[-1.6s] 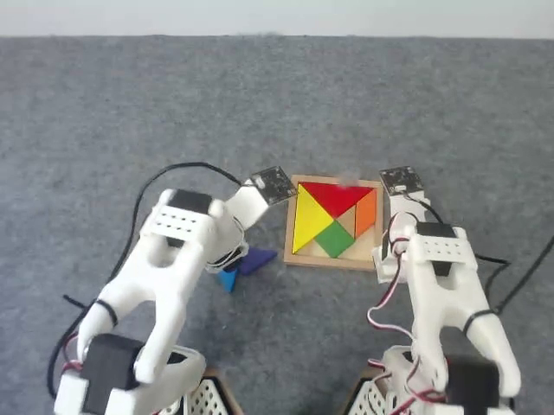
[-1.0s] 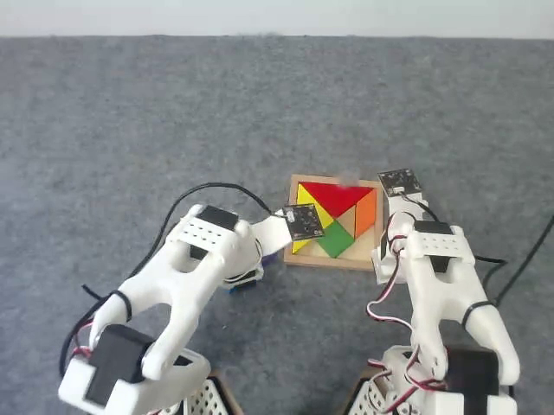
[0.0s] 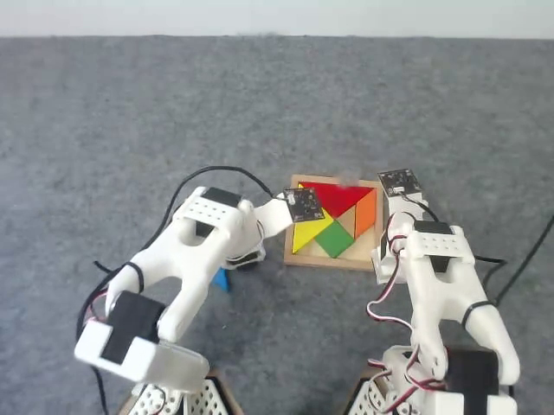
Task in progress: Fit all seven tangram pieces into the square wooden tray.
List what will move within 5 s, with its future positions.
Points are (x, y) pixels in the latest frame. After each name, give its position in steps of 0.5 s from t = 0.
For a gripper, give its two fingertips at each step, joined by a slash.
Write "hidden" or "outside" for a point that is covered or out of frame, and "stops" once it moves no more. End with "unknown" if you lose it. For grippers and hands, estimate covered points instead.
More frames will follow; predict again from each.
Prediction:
small blue triangle piece: (220, 276) (219, 274) (219, 273) (222, 273) (228, 271) (235, 269) (241, 268) (240, 268) hidden hidden hidden
left gripper: (236, 248)/(246, 266) (214, 255)/(222, 273) (199, 261)/(205, 279) (216, 265)/(220, 284) (221, 264)/(226, 282) (227, 262)/(232, 279) (233, 260)/(237, 276) (236, 260)/(241, 275) (260, 234)/(265, 249) (296, 235)/(300, 250) (313, 239)/(315, 253)

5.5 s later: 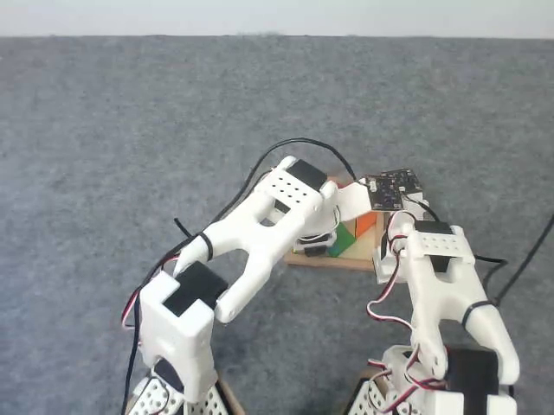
left gripper: (314, 239)/(317, 253) (315, 231)/(319, 246) (332, 235)/(339, 250) (324, 226)/(331, 240) (311, 216)/(319, 229) (289, 204)/(300, 216) (267, 192)/(282, 203) (225, 198)/(242, 206) (171, 216)/(189, 218) (117, 234)/(136, 231) (117, 234)/(136, 231)
right gripper: (392, 252)/(381, 252) (392, 252)/(381, 252) (392, 252)/(381, 252) (392, 252)/(381, 252) (392, 252)/(381, 252) (392, 252)/(381, 252) (392, 252)/(381, 252) (360, 243)/(351, 246) (306, 226)/(302, 236) (253, 210)/(253, 227) (243, 218)/(243, 239)

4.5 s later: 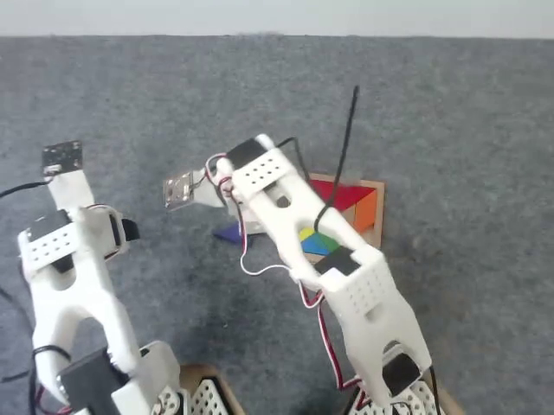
right gripper: (253, 210)/(253, 227) (243, 218)/(243, 239) (232, 227)/(232, 252) (230, 228)/(230, 255) (237, 223)/(234, 247) (234, 228)/(232, 254) (236, 221)/(234, 246) (239, 214)/(237, 237) (241, 207)/(239, 228) (283, 217)/(287, 238) (324, 226)/(334, 247)

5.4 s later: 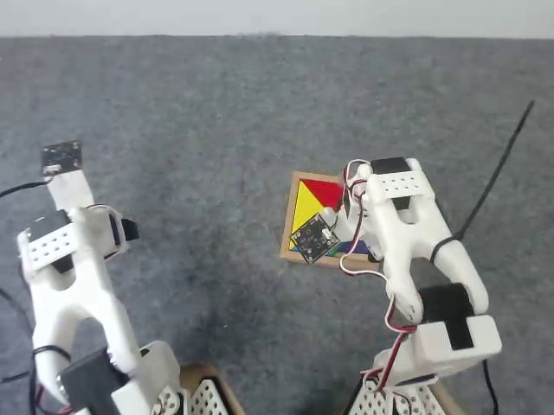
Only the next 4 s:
left gripper: (117, 234)/(136, 231) (117, 234)/(136, 231) (117, 234)/(136, 231) (119, 229)/(139, 226) (127, 228)/(151, 223) (138, 242)/(169, 237) (149, 256)/(187, 251) (152, 263)/(192, 259) (152, 266)/(193, 263)
right gripper: (357, 233)/(372, 254) (354, 235)/(371, 255) (354, 235)/(373, 253) (363, 216)/(369, 232) (381, 203)/(365, 215) (396, 232)/(381, 242) (411, 262)/(396, 268) (411, 273)/(396, 278) (409, 277)/(394, 282)

